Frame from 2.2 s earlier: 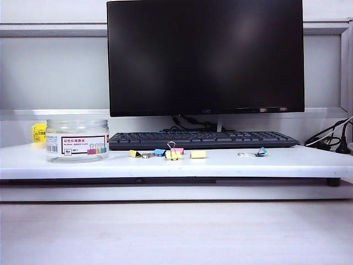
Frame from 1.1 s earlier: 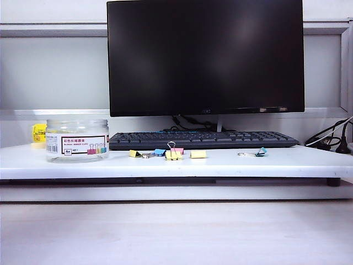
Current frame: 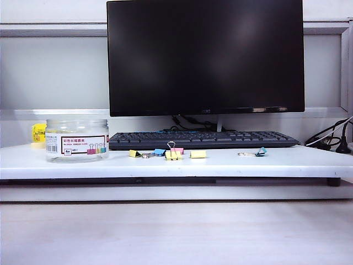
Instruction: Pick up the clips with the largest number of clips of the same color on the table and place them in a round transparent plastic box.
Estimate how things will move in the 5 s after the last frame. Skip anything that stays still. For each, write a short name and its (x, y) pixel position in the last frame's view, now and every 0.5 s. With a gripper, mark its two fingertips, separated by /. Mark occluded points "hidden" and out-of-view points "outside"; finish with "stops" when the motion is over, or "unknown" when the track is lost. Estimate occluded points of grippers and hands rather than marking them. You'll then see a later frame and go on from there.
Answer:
robot's left gripper: outside outside (80, 60)/(94, 22) (137, 112)/(161, 107) (175, 125)/(199, 123) (156, 140)/(178, 135) (160, 136)/(178, 130) (151, 129)/(168, 128) (165, 109)/(180, 104) (168, 137)/(182, 136) (169, 138)/(182, 140)
robot's right gripper: outside outside (339, 75)/outside (335, 74)/outside stops

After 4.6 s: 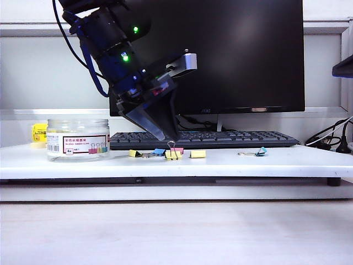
yellow binder clip: (173, 154) (173, 154) (173, 154) (173, 154) (173, 154) (173, 154) (174, 154) (175, 153) (175, 152) (175, 150) (176, 143)
robot's left gripper: (168, 137)/(182, 137) (169, 138)/(182, 140) (174, 133)/(187, 135) (168, 131)/(179, 132) (172, 146)/(183, 146) (172, 146)/(181, 147) (173, 145)/(181, 146) (176, 144)/(179, 145) (176, 144)/(179, 144) (179, 142)/(179, 142) (179, 141)/(179, 141)
robot's right gripper: (335, 76)/outside (335, 76)/outside (332, 74)/(350, 92) (331, 69)/(348, 88) stops

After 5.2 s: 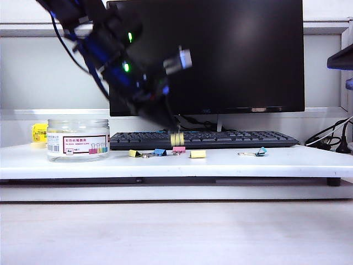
yellow binder clip: (177, 137) (141, 99) (84, 109) hidden hidden hidden hidden hidden hidden hidden hidden
robot's left gripper: (180, 128)/(180, 128) (145, 90)/(145, 90) (93, 101)/(93, 101) (88, 111)/(91, 111) (95, 101)/(101, 101) (151, 61)/(157, 56) (155, 121)/(162, 122) (132, 127)/(139, 132) (126, 133)/(132, 137) (128, 129)/(133, 133) (133, 130)/(141, 133)
robot's right gripper: (329, 68)/(346, 87) (329, 68)/(346, 87) (327, 66)/(342, 86) (327, 69)/(342, 89) (327, 71)/(342, 91) (327, 72)/(342, 91) (327, 71)/(342, 91) (326, 71)/(340, 91) stops

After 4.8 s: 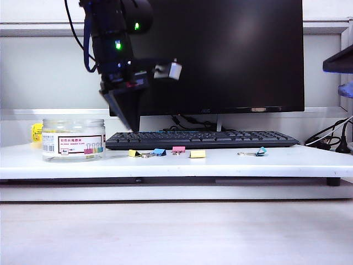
blue binder clip: (158, 153) (158, 153) (158, 153) (158, 153) (158, 153) (157, 149) (135, 148) (137, 149) (141, 150) stops
robot's left gripper: (135, 128)/(141, 131) (134, 132)/(143, 136) (137, 144)/(146, 148) (137, 143)/(147, 145) (132, 150)/(142, 152) (134, 151)/(145, 153) (136, 153)/(145, 156) (148, 131)/(158, 133) (140, 134)/(151, 136) (140, 137)/(150, 140) (134, 143)/(143, 147)

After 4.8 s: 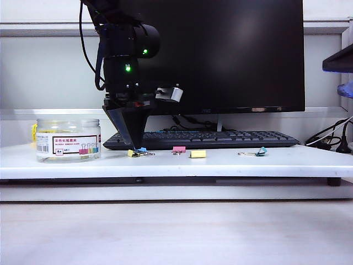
robot's left gripper: (134, 143)/(144, 147) (133, 143)/(143, 148) (130, 151)/(140, 157) (131, 151)/(142, 157) (134, 154)/(144, 158) (135, 155)/(143, 158) (135, 155)/(143, 158) (135, 155)/(142, 158) (136, 154)/(144, 156) (138, 154)/(143, 155) (140, 141)/(145, 142)
robot's right gripper: (324, 71)/(338, 93) (324, 71)/(338, 93) (324, 71)/(338, 93) (320, 49)/(338, 84) (325, 27)/(344, 61) (303, 33)/(326, 65) (264, 40)/(287, 68) (262, 37)/(285, 66) stops

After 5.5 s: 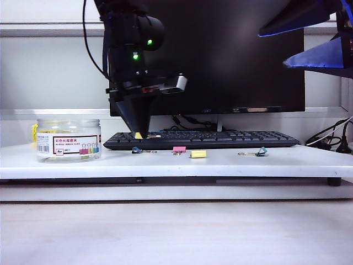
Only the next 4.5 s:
yellow binder clip: (142, 136) (121, 124) (92, 110) (73, 118) (64, 156) stops
robot's left gripper: (143, 136)/(148, 136) (132, 104)/(137, 104) (89, 89)/(95, 89) (73, 109)/(79, 109) (69, 115)/(78, 116) (126, 92)/(137, 89) (127, 90)/(139, 90) (120, 34)/(133, 30) outside (71, 5)/outside
robot's right gripper: (260, 37)/(282, 66) (259, 36)/(281, 65) (258, 34)/(279, 64) (258, 35)/(279, 64) (259, 37)/(279, 66) (259, 39)/(279, 68) (260, 50)/(282, 76) (255, 67)/(277, 91) (252, 62)/(273, 87) (251, 61)/(272, 87)

